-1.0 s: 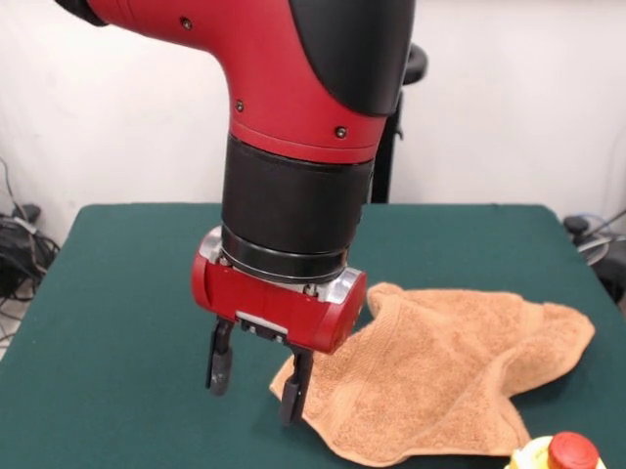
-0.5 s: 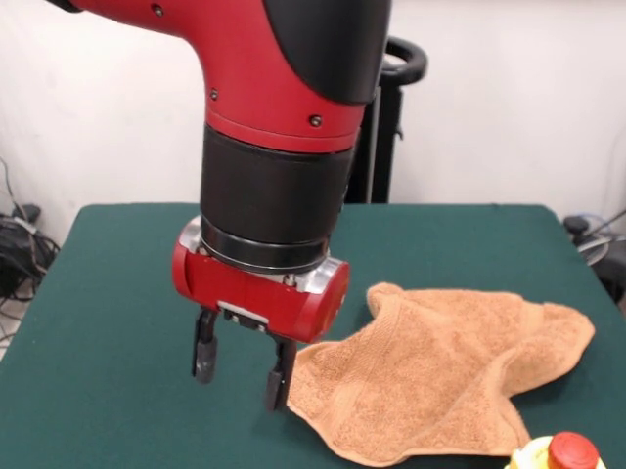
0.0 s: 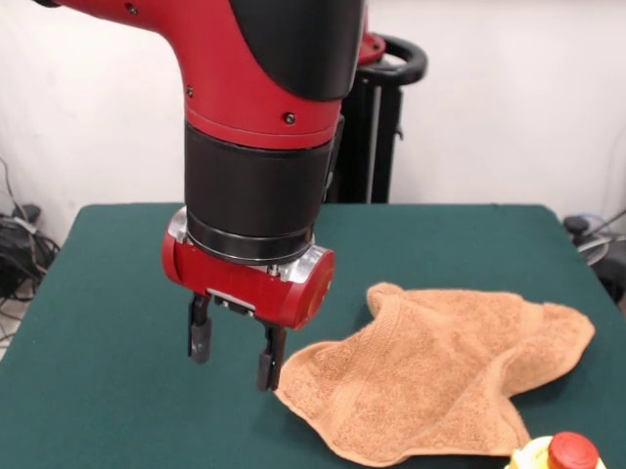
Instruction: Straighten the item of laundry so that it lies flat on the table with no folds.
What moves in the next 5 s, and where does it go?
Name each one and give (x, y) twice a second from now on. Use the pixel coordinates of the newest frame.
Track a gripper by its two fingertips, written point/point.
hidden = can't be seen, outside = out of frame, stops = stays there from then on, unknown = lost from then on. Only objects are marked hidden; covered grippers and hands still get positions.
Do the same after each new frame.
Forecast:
gripper: (261, 381)/(213, 363) (268, 369)/(223, 351) (273, 378)/(229, 360) (288, 392)/(244, 375) (319, 415)/(275, 399) (330, 419)/(286, 403) (319, 430)/(277, 414) (310, 454)/(266, 438) (305, 449)/(264, 433) (309, 426)/(269, 410) (315, 406)/(275, 391)

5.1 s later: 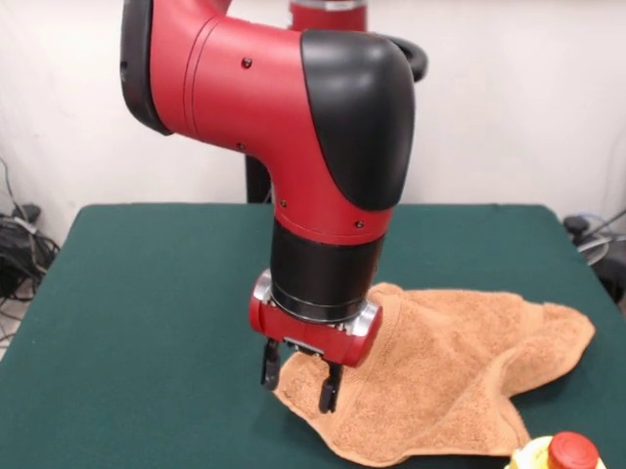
gripper: (319, 404)/(279, 389) (341, 413)/(301, 400) (355, 425)/(315, 412) (346, 451)/(307, 437) (348, 443)/(312, 430) (346, 439)/(310, 427) (344, 439)/(308, 427) (341, 436)/(305, 424) (345, 433)/(308, 421) (343, 431)/(306, 420) (340, 435)/(302, 425)

